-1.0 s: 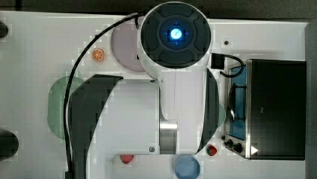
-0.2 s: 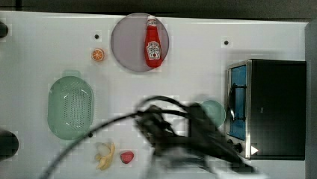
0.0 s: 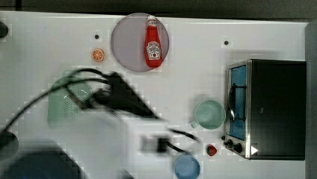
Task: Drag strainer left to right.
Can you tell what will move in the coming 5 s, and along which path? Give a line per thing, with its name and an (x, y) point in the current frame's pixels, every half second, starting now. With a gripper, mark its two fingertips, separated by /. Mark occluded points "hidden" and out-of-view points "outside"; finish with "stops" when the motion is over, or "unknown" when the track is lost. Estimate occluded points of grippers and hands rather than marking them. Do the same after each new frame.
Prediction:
green oval strainer: (71, 108) (71, 108) (71, 108) (71, 108) (72, 108) (75, 109) (90, 102) (109, 103) (131, 105) (154, 107) (168, 107)
gripper: (136, 132)/(109, 102) (77, 130)/(62, 108) (66, 127)/(60, 105) (81, 124)/(79, 104) (89, 117)/(89, 97) (92, 118)/(91, 99) (105, 109)/(107, 90) (122, 111)/(124, 92) (144, 115)/(145, 96) (167, 117)/(169, 97) (182, 116)/(184, 96)

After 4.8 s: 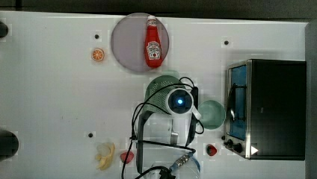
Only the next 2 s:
green oval strainer: (166, 107) (170, 107) (173, 107) stops
gripper: (177, 115)/(178, 96) (186, 117)/(187, 97) (172, 121)/(165, 101) (187, 118)/(169, 91) (213, 142)/(189, 108)

